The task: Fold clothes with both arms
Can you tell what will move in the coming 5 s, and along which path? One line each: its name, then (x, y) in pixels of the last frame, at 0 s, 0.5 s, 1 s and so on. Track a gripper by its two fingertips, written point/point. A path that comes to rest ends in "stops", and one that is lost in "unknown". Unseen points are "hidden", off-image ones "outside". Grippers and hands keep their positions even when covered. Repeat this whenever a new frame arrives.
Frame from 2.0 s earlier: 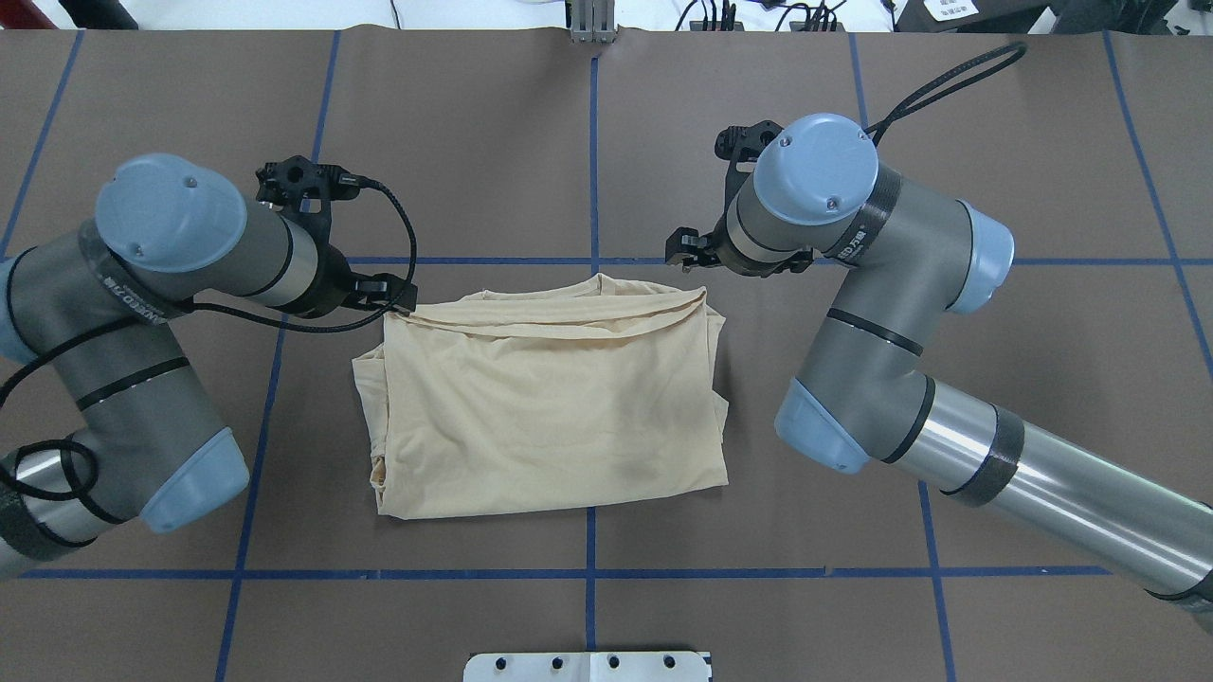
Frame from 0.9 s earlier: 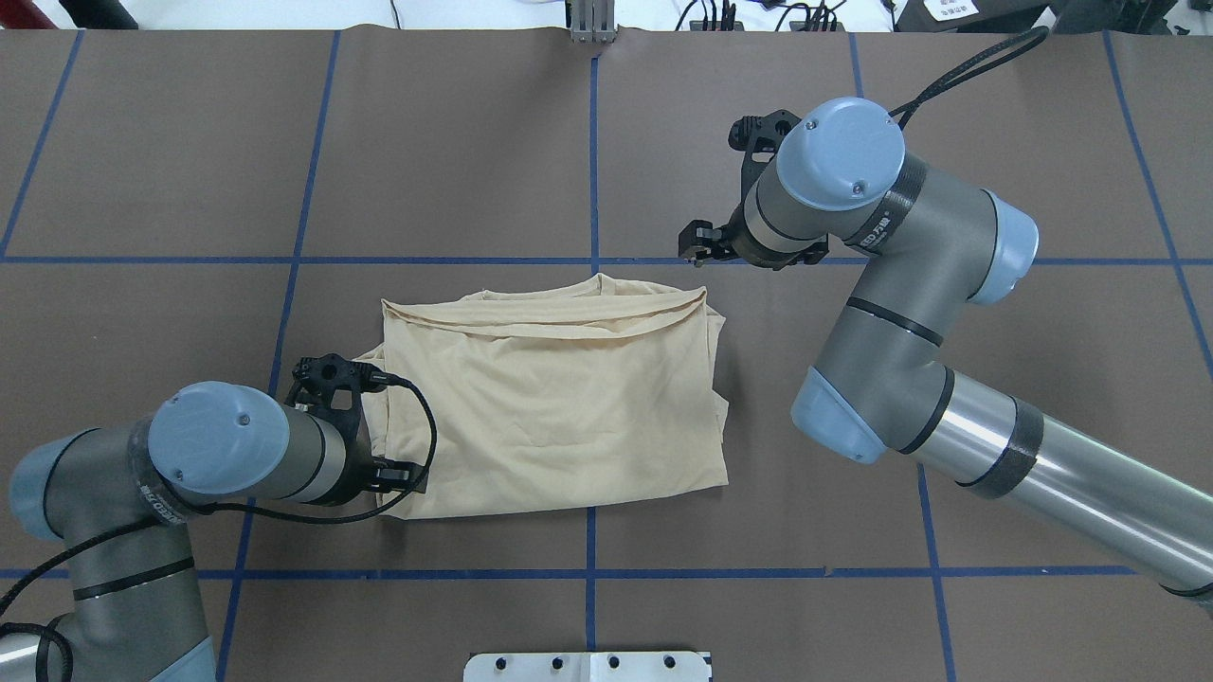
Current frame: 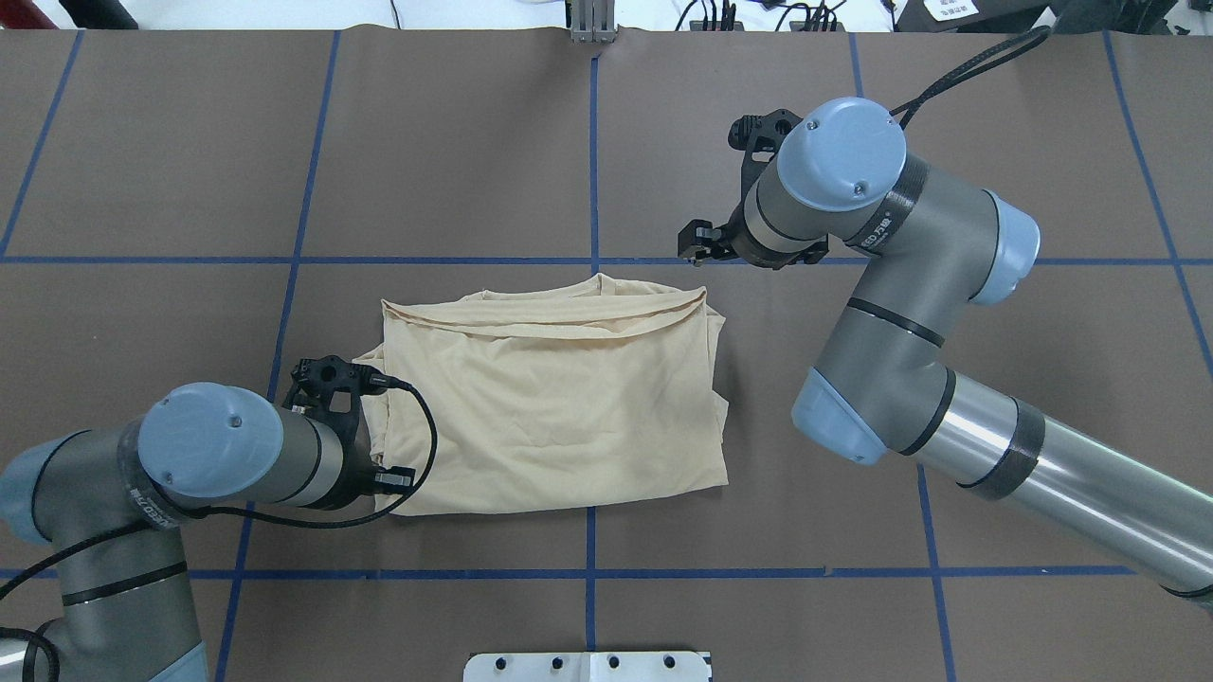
cream shirt: (548, 400) (517, 370) (494, 331) (468, 285) (455, 261) (455, 261) (455, 261) (455, 261) (455, 261) (488, 280) (535, 307)
robot's left gripper: (385, 475)/(386, 476) (331, 366)/(332, 366) (352, 215)/(353, 215) (374, 111)/(380, 113) (315, 111)/(366, 129) (292, 117)/(356, 139) (290, 118)/(354, 140) (286, 120)/(350, 142) stops
robot's right gripper: (698, 260)/(770, 263) (696, 262)/(768, 265) (695, 263)/(766, 265) (690, 262)/(762, 265) (632, 262)/(703, 270) (561, 268)/(618, 277) (552, 290)/(587, 295) (551, 298)/(580, 302) (565, 302)/(566, 302) (589, 314)/(589, 314) (663, 354)/(664, 354)

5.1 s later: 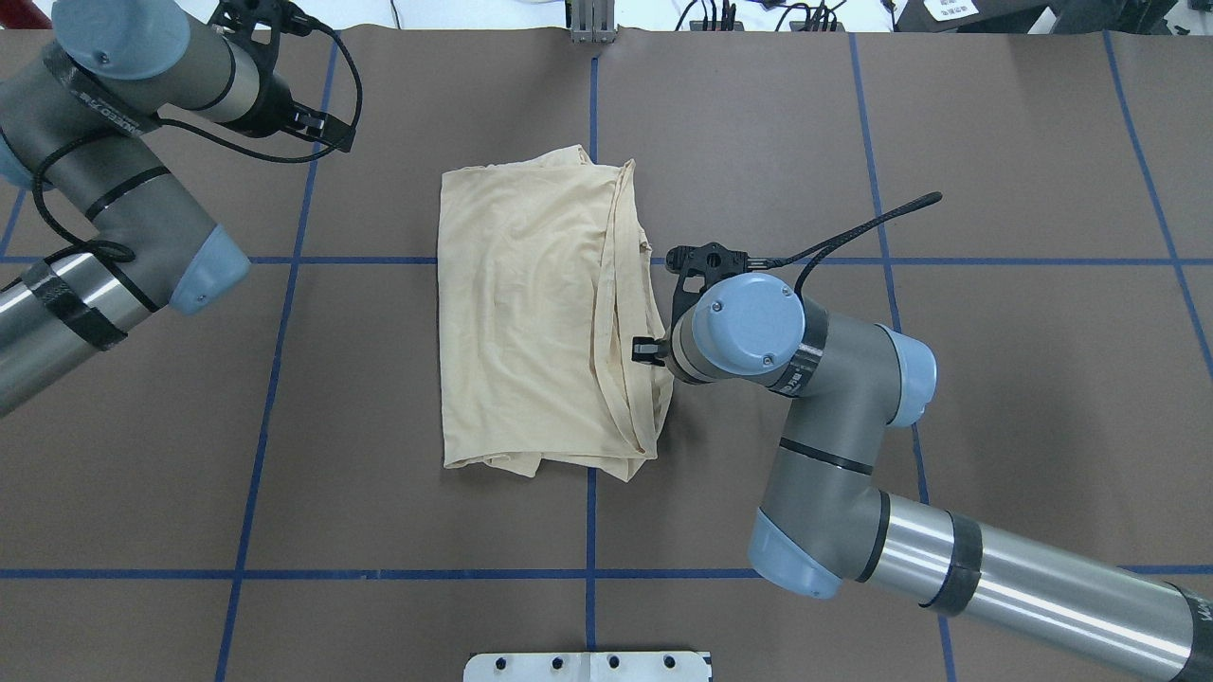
robot's left gripper: (280, 122)/(345, 144) (280, 122)/(345, 145) (280, 123)/(344, 145) (278, 125)/(342, 147) (278, 124)/(343, 147) (281, 125)/(347, 145) (301, 149)/(366, 164) (365, 300)/(431, 303) (415, 419)/(482, 417) (428, 454)/(490, 453) (446, 458)/(481, 457)
robot's right gripper: (671, 363)/(673, 363) (595, 357)/(635, 359) (565, 360)/(615, 362) (599, 366)/(608, 366) (643, 368)/(643, 368) (695, 372)/(696, 371) (664, 356)/(721, 346) (652, 352)/(722, 345) stops

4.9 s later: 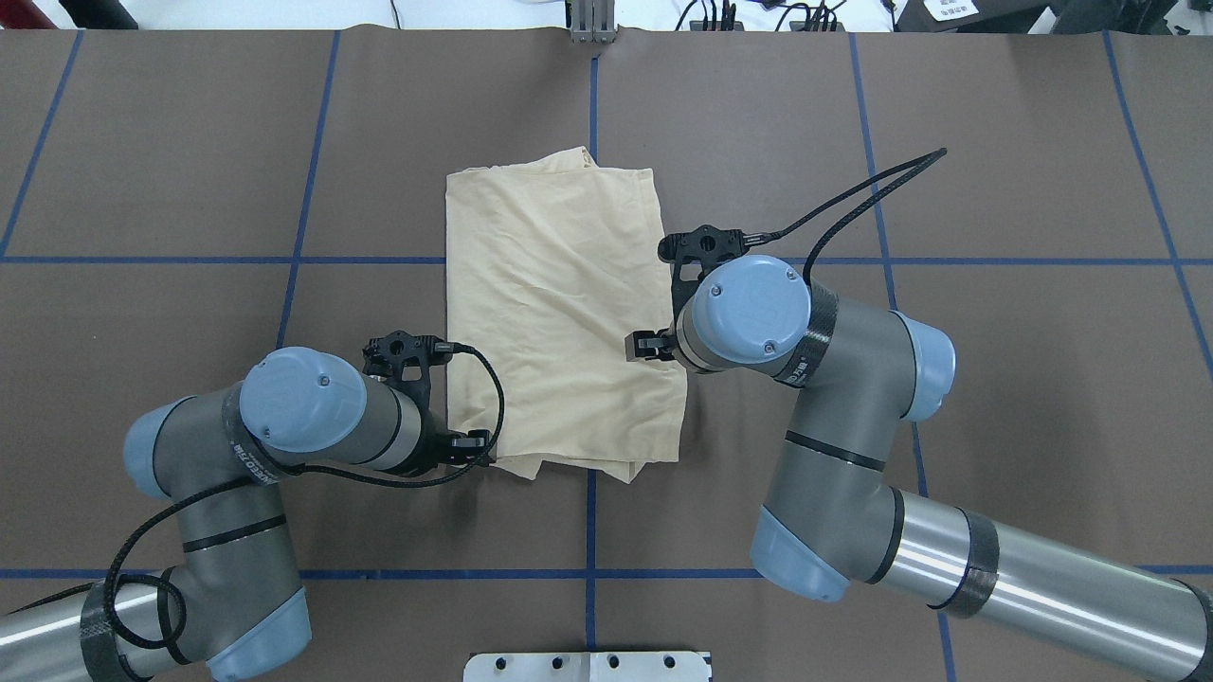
cream shirt: (561, 314) (561, 314) (561, 314) (561, 314) (561, 314) (562, 316) (563, 319) (565, 322) (587, 386) (602, 421) (601, 393)
robot's left gripper: (437, 457)/(487, 456) (465, 458)/(467, 458) (467, 457)/(469, 457) (467, 457)/(468, 457) (467, 457)/(469, 457) (466, 457)/(468, 457) (465, 457)/(467, 457) (469, 455)/(471, 455) (477, 480)/(479, 480) (480, 543)/(481, 543) (493, 484)/(495, 484)
robot's right gripper: (650, 353)/(721, 347) (650, 354)/(721, 349) (637, 376)/(708, 378) (617, 409)/(679, 427) (605, 415)/(657, 436) (607, 416)/(648, 433) (621, 424)/(626, 426) (619, 427)/(625, 429) (645, 475)/(651, 477) (669, 517)/(675, 519) (664, 442)/(670, 443)

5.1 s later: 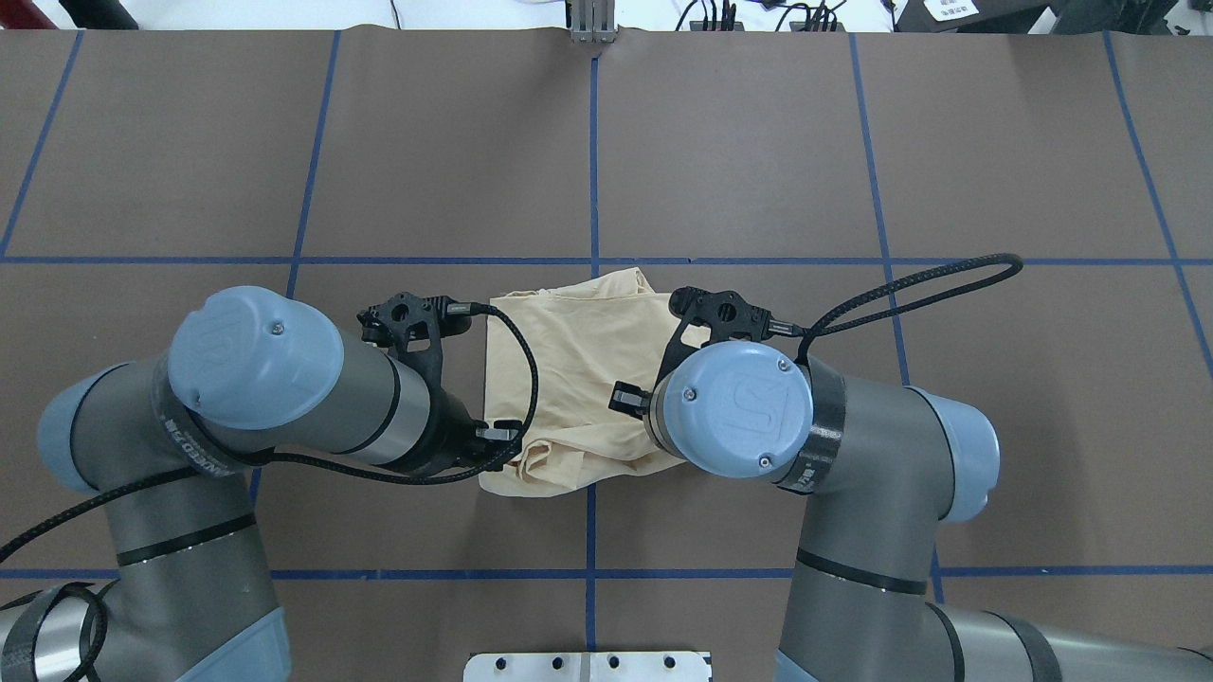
cream shirt: (601, 385) (601, 372) (601, 361) (601, 352) (601, 352) (601, 352) (601, 352) (601, 345) stops
robot's left gripper: (496, 459)/(498, 459) (492, 371)/(494, 371) (489, 321)/(491, 321) (482, 307)/(484, 307) (460, 289)/(503, 287) (387, 253)/(456, 262) (378, 249)/(447, 259) (377, 247)/(445, 257) (377, 247)/(445, 257) (353, 247)/(422, 258) (230, 217)/(303, 243)
robot's right gripper: (663, 417)/(669, 418) (657, 364)/(663, 366) (660, 323)/(665, 324) (654, 292)/(660, 294) (620, 268)/(674, 279) (573, 316)/(642, 328) (583, 336)/(620, 339) (612, 256)/(638, 257) (617, 213)/(652, 214) (630, 198)/(694, 202) (788, 200)/(862, 194)

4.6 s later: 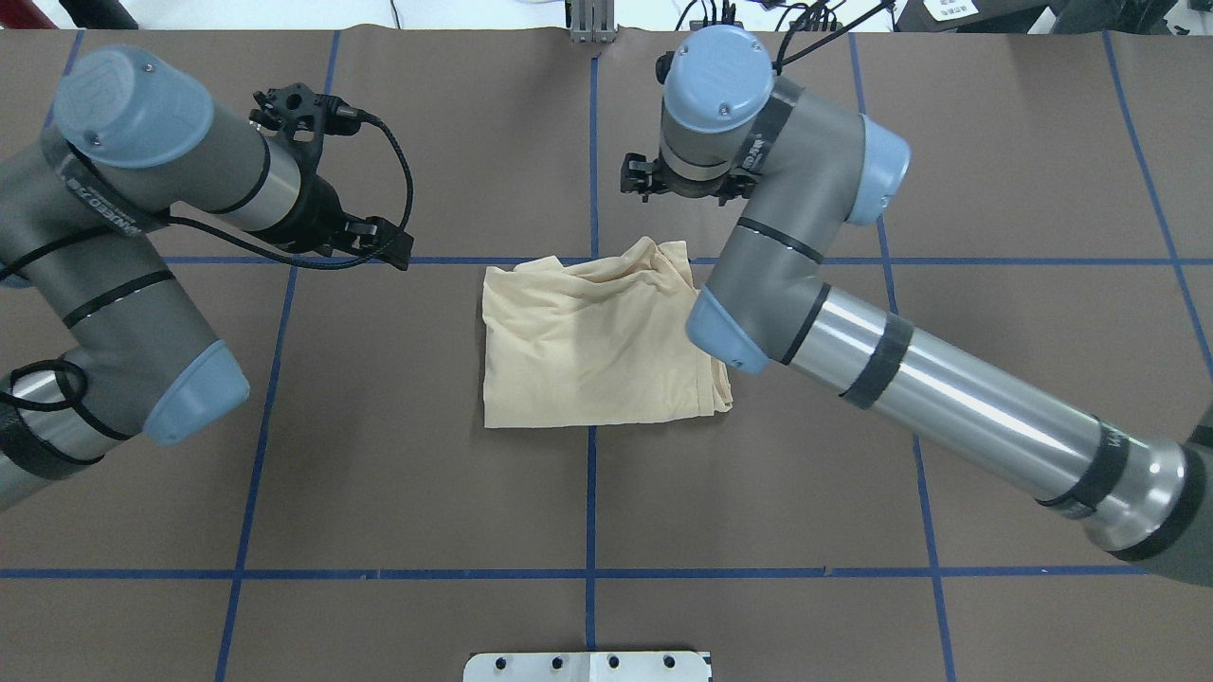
robot's left gripper: (337, 248)/(407, 260) (188, 201)/(262, 232) outside/(15, 190) outside outside outside outside outside stops
robot's right gripper: (649, 197)/(718, 200) (830, 203)/(905, 194) (1073, 232)/(1149, 210) outside outside stops

